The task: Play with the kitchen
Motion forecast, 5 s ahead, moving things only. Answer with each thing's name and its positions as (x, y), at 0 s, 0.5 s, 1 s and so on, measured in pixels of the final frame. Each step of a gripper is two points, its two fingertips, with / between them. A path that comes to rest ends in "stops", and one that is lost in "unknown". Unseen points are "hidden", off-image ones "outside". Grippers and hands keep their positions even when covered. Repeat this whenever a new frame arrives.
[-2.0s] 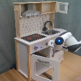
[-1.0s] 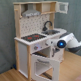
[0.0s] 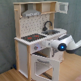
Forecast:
white robot gripper: (42, 43)/(46, 42) (39, 45)/(44, 43) (37, 46)/(41, 45) (35, 47)/(39, 45) (36, 46)/(39, 45) (37, 45)/(40, 44) (38, 45)/(42, 43) (39, 43)/(43, 42) (40, 41)/(44, 39) (42, 37)/(46, 36) (43, 33)/(47, 32)

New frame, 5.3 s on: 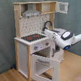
white robot gripper: (44, 30)/(48, 30) (48, 24)/(51, 24) (51, 18)/(54, 18) (56, 13)/(58, 13) (62, 8)/(64, 8) (68, 3)/(70, 4) (74, 0)/(76, 0) (77, 0)/(78, 0) outside outside outside

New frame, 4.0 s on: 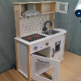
white robot gripper: outside outside outside outside outside outside outside (80, 6)/(80, 13) (79, 7)/(79, 12) (76, 8)/(76, 11) (73, 10)/(73, 11)

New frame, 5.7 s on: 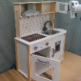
small white microwave door with window: (62, 8) (60, 8) (58, 8) (55, 8) (53, 8) (51, 8) (49, 8) stops
white robot gripper: (68, 10)/(68, 10) (65, 10)/(65, 11) (60, 10)/(61, 11) (56, 10)/(56, 11) (52, 10)/(53, 11) (49, 10)/(49, 11) (46, 10)/(46, 11) (45, 8)/(46, 9) (48, 5)/(48, 7) (48, 3)/(49, 9) (48, 3)/(50, 11)

